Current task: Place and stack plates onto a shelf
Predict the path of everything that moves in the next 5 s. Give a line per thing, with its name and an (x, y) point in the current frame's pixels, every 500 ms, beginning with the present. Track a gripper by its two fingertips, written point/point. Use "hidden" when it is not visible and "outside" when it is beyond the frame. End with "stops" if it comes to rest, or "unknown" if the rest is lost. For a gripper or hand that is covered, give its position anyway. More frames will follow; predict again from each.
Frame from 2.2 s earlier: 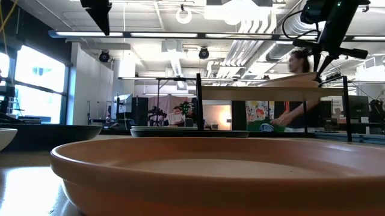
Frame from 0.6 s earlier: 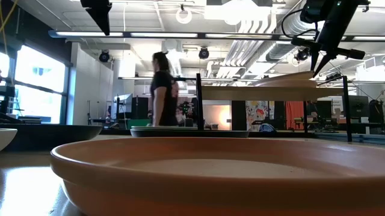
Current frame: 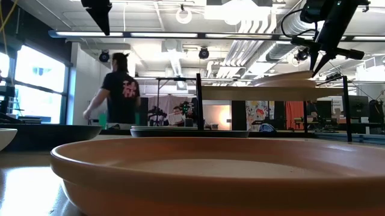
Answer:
robot's right gripper: (310, 77)/(310, 77) (310, 77)/(310, 77) (311, 77)/(311, 77) (312, 83)/(312, 83) (312, 84)/(312, 84) (312, 84)/(312, 84) (312, 84)/(312, 84) (309, 83)/(316, 84) (308, 82)/(316, 84) (310, 74)/(318, 76) (295, 58)/(301, 63)

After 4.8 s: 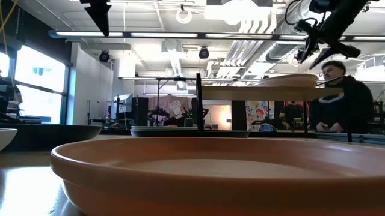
robot's left gripper: (109, 34)/(108, 36) (109, 34)/(108, 36) (109, 34)/(108, 36) (118, 33)/(118, 34) (121, 32)/(122, 33) (121, 32)/(122, 33) (121, 32)/(122, 33) (121, 32)/(122, 33) (121, 32)/(122, 33) (122, 32)/(122, 33) (134, 28)/(136, 29)
robot's right gripper: (301, 64)/(308, 68) (291, 53)/(297, 59) (296, 57)/(304, 62) (296, 67)/(304, 71) (294, 72)/(303, 75) (280, 65)/(288, 69) (254, 69)/(261, 73) (253, 80)/(260, 84) (260, 84)/(268, 87) (250, 63)/(256, 68) (245, 29)/(249, 39)

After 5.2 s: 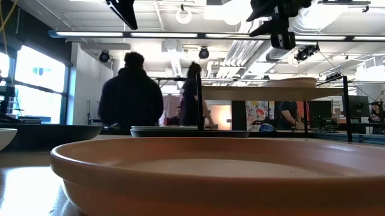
terracotta plate: (236, 179) (236, 179) (236, 179) (236, 179) (236, 179) (236, 179) (239, 148) (242, 110) (246, 71) (256, 41) (269, 38)
robot's left gripper: (135, 30)/(137, 30) (130, 32)/(134, 28) (108, 44)/(111, 39) (97, 42)/(98, 36) stops
robot's right gripper: (248, 25)/(250, 36) (247, 23)/(249, 35) (258, 37)/(263, 52) (284, 97)/(292, 110) (292, 132)/(301, 143) (285, 136)/(295, 147) (287, 152)/(297, 159) (292, 148)/(292, 148) (285, 98)/(285, 98) (291, 50)/(291, 50) (300, 41)/(300, 41)

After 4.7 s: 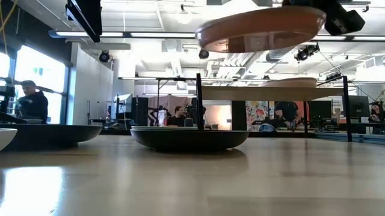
terracotta plate: (261, 30) (274, 43) (277, 55) (280, 67) (283, 76) (284, 77) (286, 78) stops
robot's left gripper: (99, 41)/(100, 36) (99, 41)/(100, 36) (99, 41)/(100, 36) (100, 41)/(100, 36) (100, 41)/(100, 36) (100, 41)/(100, 36) (101, 42)/(101, 36) (101, 42)/(101, 36) (99, 42)/(102, 36) (65, 44)/(65, 35) (55, 69)/(52, 64)
robot's right gripper: (294, 42)/(294, 42) (306, 44)/(306, 44) (317, 50)/(317, 50) (310, 63)/(310, 63) (311, 72)/(311, 72) (311, 72)/(312, 72) (308, 71)/(314, 73) (308, 66)/(314, 68) (300, 54)/(306, 58) (302, 49)/(308, 53) (298, 38)/(304, 43)

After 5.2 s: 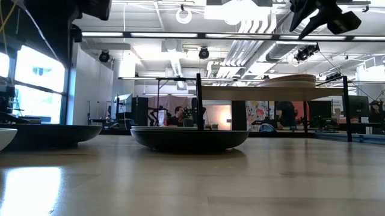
robot's left gripper: (70, 67)/(67, 62) (100, 54)/(96, 44) (105, 51)/(101, 42) (105, 51)/(102, 42) (105, 52)/(104, 42) stops
robot's right gripper: (292, 33)/(298, 38) (289, 30)/(295, 38) (327, 31)/(331, 41) outside/(381, 62) outside outside outside outside outside outside outside

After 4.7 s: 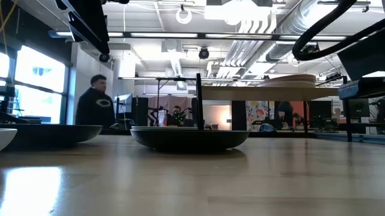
gray-green plate: hidden hidden (379, 112) (352, 62) (291, 26) (258, 40) (268, 52) (273, 59) (277, 67) (282, 73) (285, 73)
robot's right gripper: outside outside outside outside (313, 47)/(313, 47) (289, 48)/(289, 48) (297, 53)/(297, 53) (305, 59)/(305, 59) (310, 67)/(310, 67) (311, 70)/(311, 70) (316, 71)/(316, 71)

